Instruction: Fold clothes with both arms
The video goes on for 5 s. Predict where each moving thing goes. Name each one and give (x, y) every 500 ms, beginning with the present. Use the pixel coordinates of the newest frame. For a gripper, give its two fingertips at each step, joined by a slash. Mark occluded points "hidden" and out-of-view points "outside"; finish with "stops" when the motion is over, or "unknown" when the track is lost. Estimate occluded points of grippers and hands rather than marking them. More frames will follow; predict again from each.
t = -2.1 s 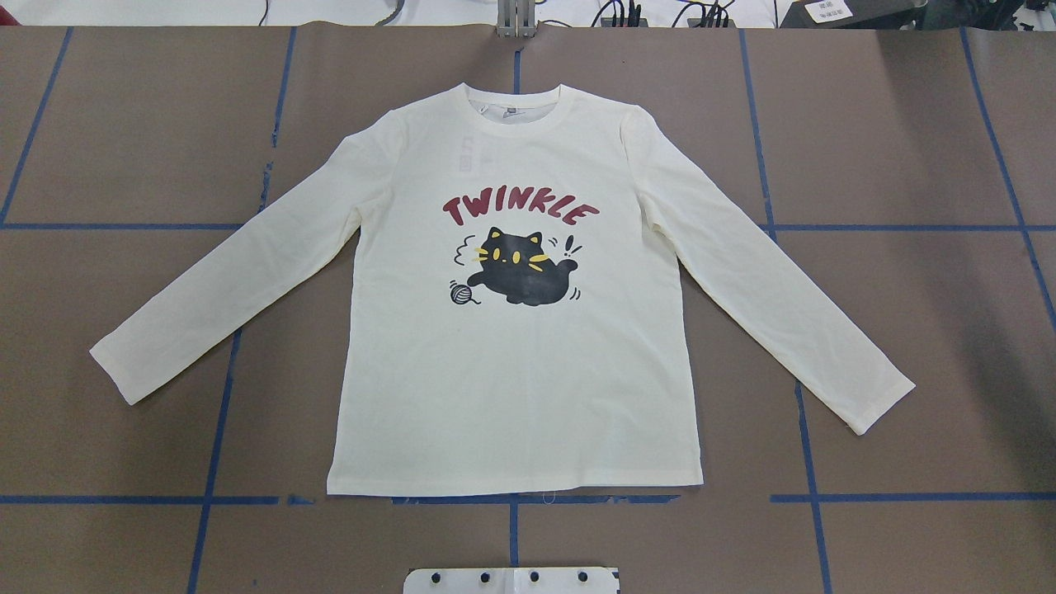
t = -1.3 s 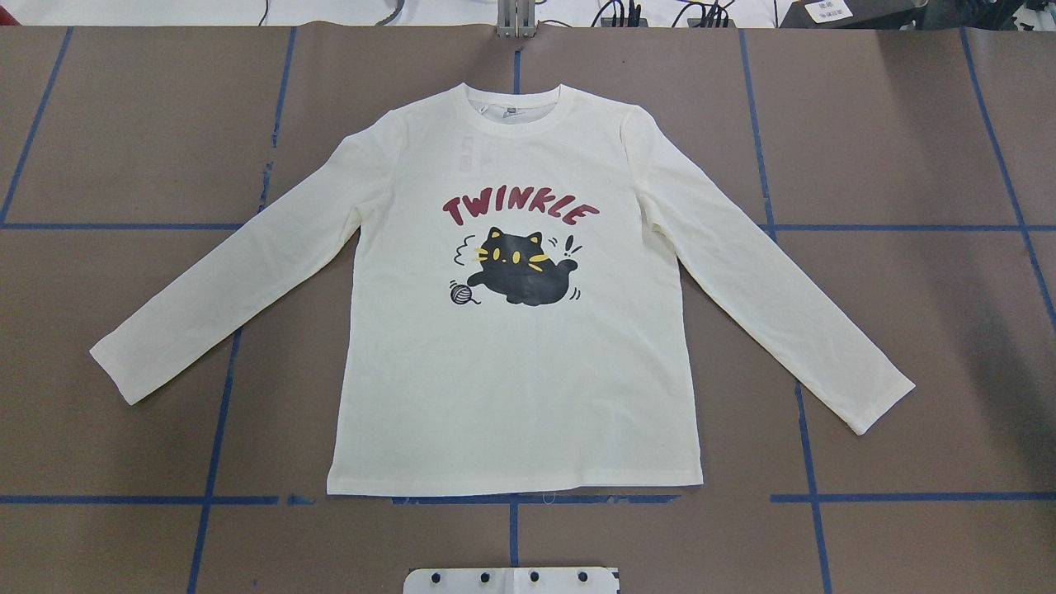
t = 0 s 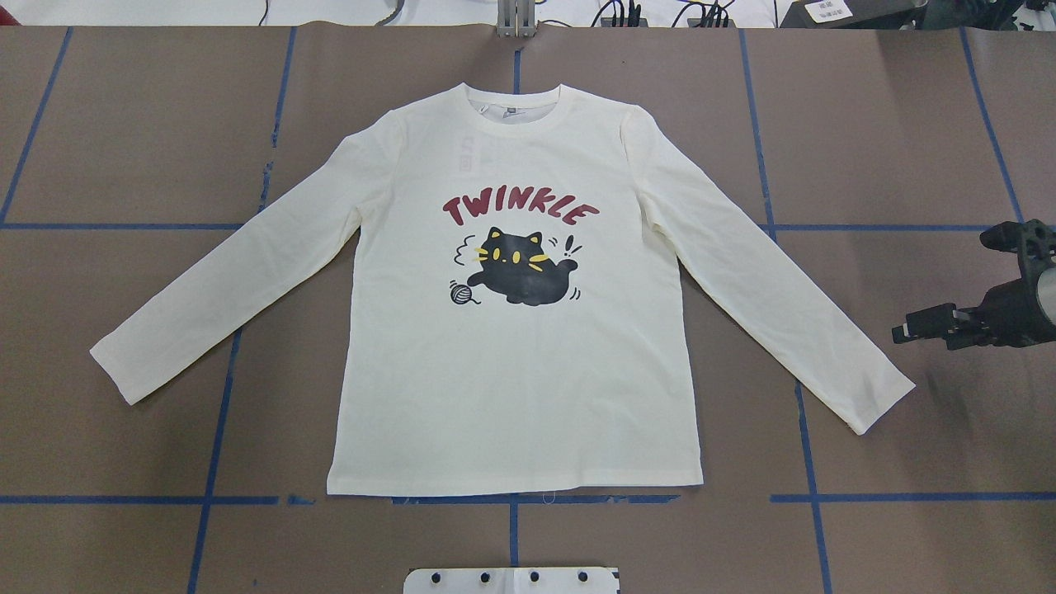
white long-sleeved shirt: (513, 289) (513, 289) (513, 289) (513, 289) (513, 289) (512, 288) (506, 285) (489, 285) (481, 287) stops
robot's left gripper: outside outside outside outside outside outside outside outside outside outside outside/(12, 233)
robot's right gripper: (894, 337)/(944, 343) (879, 368)/(931, 379) (889, 380)/(929, 389) (897, 386)/(920, 391) (903, 389)/(912, 391) (893, 388)/(894, 388) (774, 318)/(774, 318) (545, 200)/(545, 200) (382, 207)/(384, 208) (309, 237)/(336, 249) (339, 205)/(400, 236)

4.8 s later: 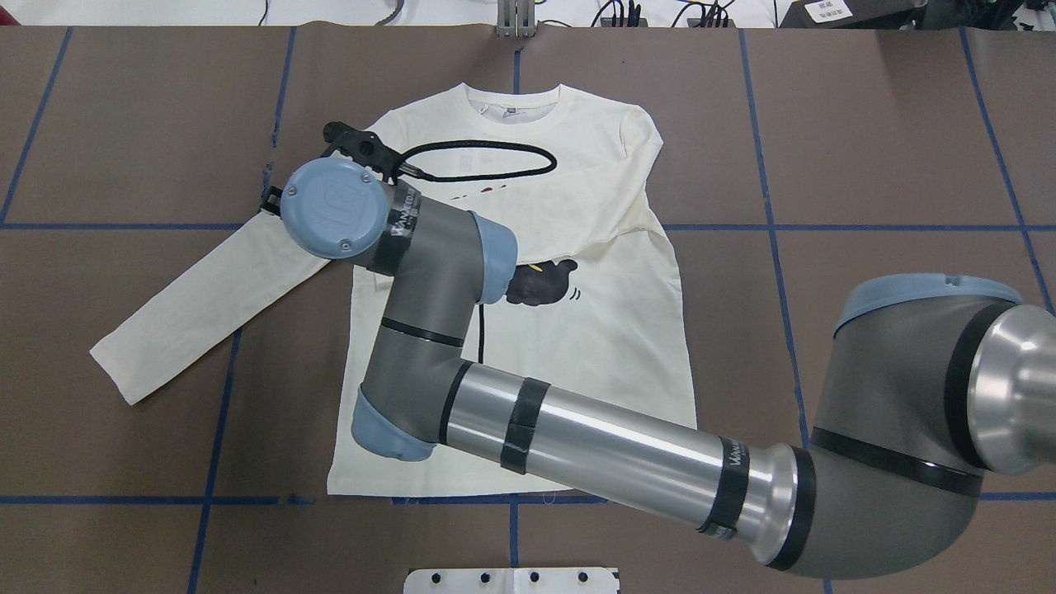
white long-sleeved shirt: (480, 289) (480, 289) (480, 289) (480, 289) (480, 289) (480, 289) (480, 289) (481, 289) (490, 289) (505, 289) (510, 291)
robot's left gripper: outside (13, 279)/(72, 280) (55, 320)/(104, 324) (71, 339)/(111, 343) (82, 348)/(116, 352) (90, 353)/(114, 356) (101, 356)/(106, 356) (116, 356)/(117, 356) (185, 302)/(186, 302) (381, 136)/(381, 136) (571, 119)/(571, 119)
robot's right gripper: (304, 218)/(361, 245) (476, 167)/(533, 205) (582, 156)/(638, 194) (591, 162)/(647, 200) (591, 163)/(647, 200) (594, 163)/(649, 201) (595, 163)/(651, 201) (596, 163)/(651, 201) (647, 151)/(701, 192) (755, 139)/(808, 178) (799, 139)/(850, 179)

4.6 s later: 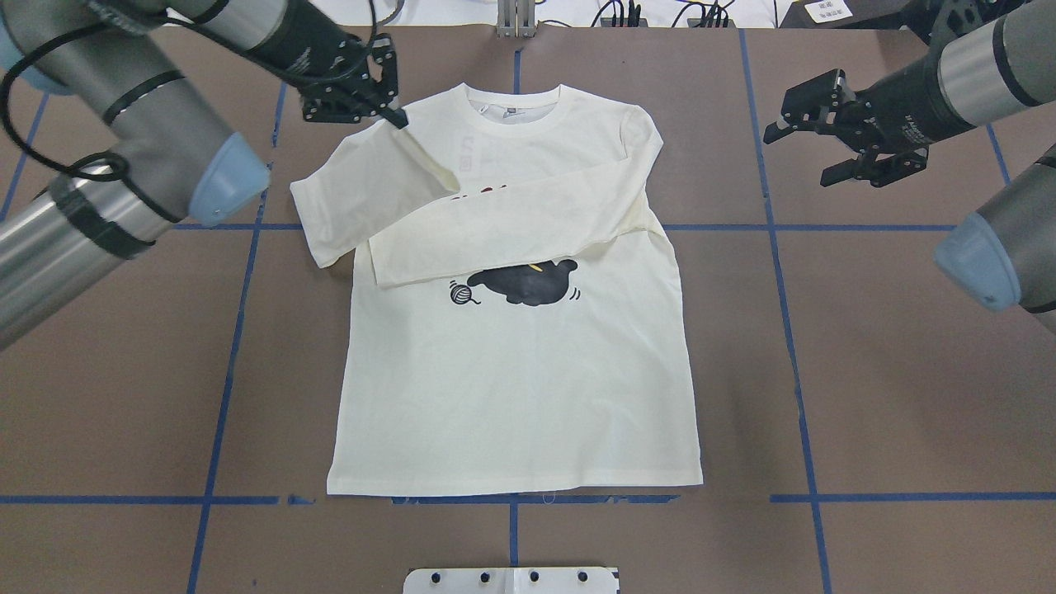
robot's left gripper: (406, 125)/(407, 125) (586, 126)/(587, 125) (629, 155)/(629, 155) (655, 157)/(664, 150) (605, 178)/(629, 159) (478, 199)/(501, 184) (434, 211)/(457, 198) stops
robot's right gripper: (764, 139)/(816, 178) (801, 140)/(852, 179) (806, 143)/(857, 183) (809, 145)/(860, 185) (775, 163)/(827, 201) (661, 274)/(714, 308) (618, 385)/(666, 423) (640, 428)/(691, 466) (658, 457)/(703, 489) (665, 461)/(700, 485) (676, 462)/(701, 479)

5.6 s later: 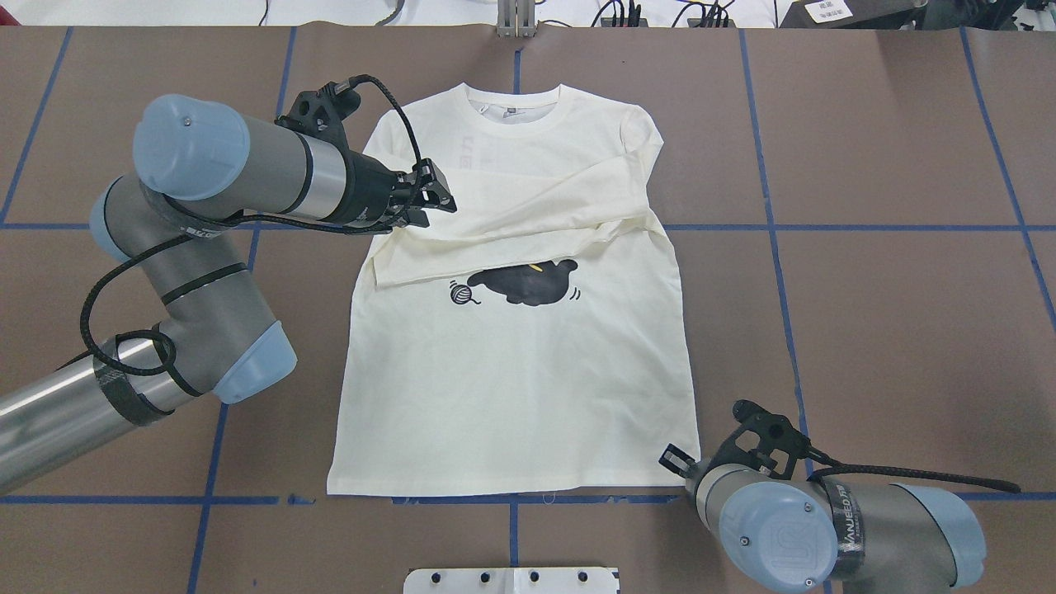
robot's left gripper: (429, 218)/(455, 204) (405, 232)/(432, 216) (349, 300)/(380, 283) (348, 323)/(380, 306) (348, 322)/(380, 305) (348, 322)/(380, 305) (348, 322)/(380, 305) (350, 322)/(382, 304) (331, 377)/(363, 358) (321, 442)/(354, 423) (326, 477)/(357, 459)
robot's right gripper: (689, 468)/(700, 476) (694, 470)/(694, 470) (703, 467)/(703, 467) (695, 469)/(709, 478) (672, 465)/(726, 497) (672, 471)/(713, 495) (686, 475)/(698, 483) stops

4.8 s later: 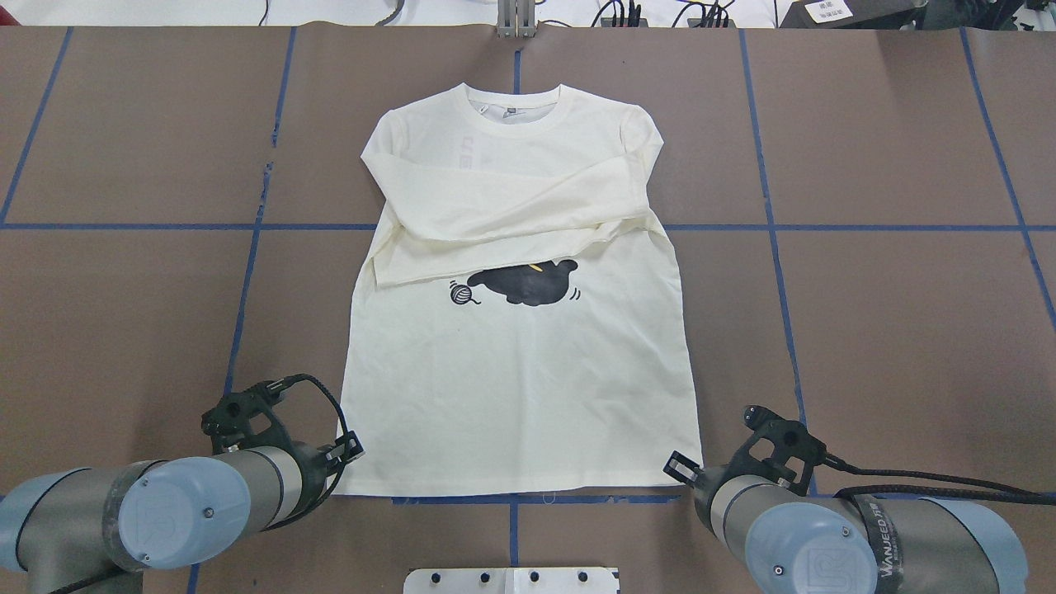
white long-sleeved shirt: (515, 294) (515, 294) (515, 294) (515, 294) (516, 300) (520, 320) (524, 341) (521, 308) (518, 263) (516, 245) (516, 239)
robot's left gripper: (324, 469)/(356, 450) (326, 492)/(355, 476) (325, 497)/(353, 481) (332, 493)/(344, 486) (341, 490)/(341, 489) (340, 518)/(340, 517) (337, 550)/(338, 549) (345, 430)/(345, 429) (335, 275)/(336, 275) (339, 201)/(339, 200) (354, 187)/(355, 187)
robot's right gripper: (696, 475)/(697, 476) (693, 476)/(693, 476) (695, 476)/(696, 476) (696, 476)/(696, 476) (696, 476)/(696, 476) (711, 493)/(711, 493) (741, 512)/(741, 512) (699, 412)/(700, 412) (684, 259)/(684, 259) (678, 179)/(678, 179) (662, 163)/(662, 163)

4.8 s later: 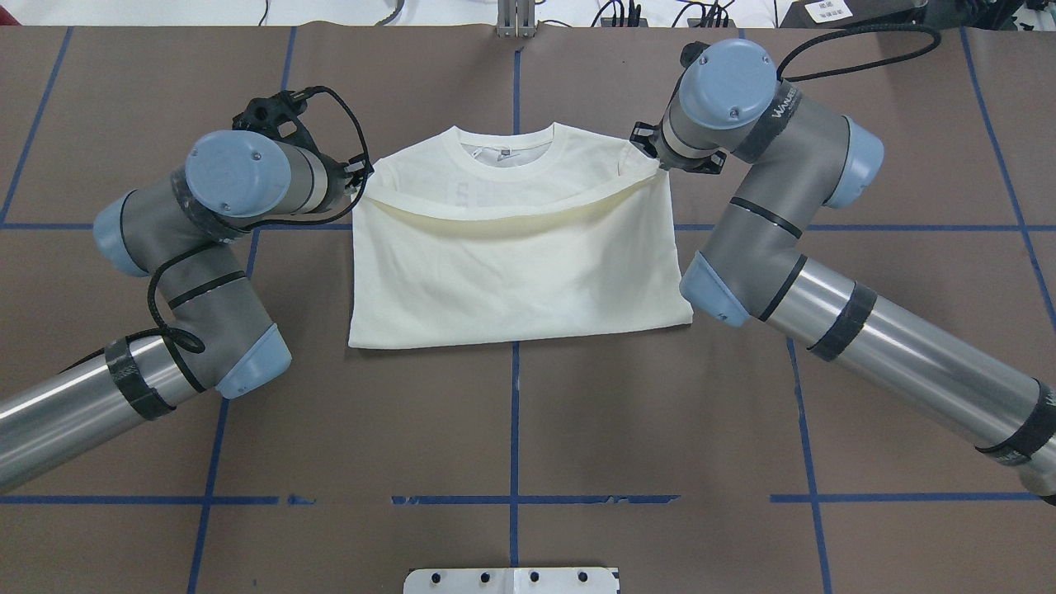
robot's left gripper: (351, 188)/(352, 188) (355, 186)/(356, 186) (352, 188)/(356, 187) (358, 174)/(367, 169) (364, 172)/(378, 166) (371, 166)/(390, 157) stops
robot's right gripper: (665, 165)/(665, 165) (662, 166)/(663, 166) (658, 164)/(665, 167) (643, 159)/(689, 177) (655, 220)/(704, 254) (666, 270)/(711, 310) (665, 287)/(706, 329) (666, 294)/(700, 330) (671, 301)/(693, 324) (680, 309)/(680, 310) (682, 335)/(683, 336)

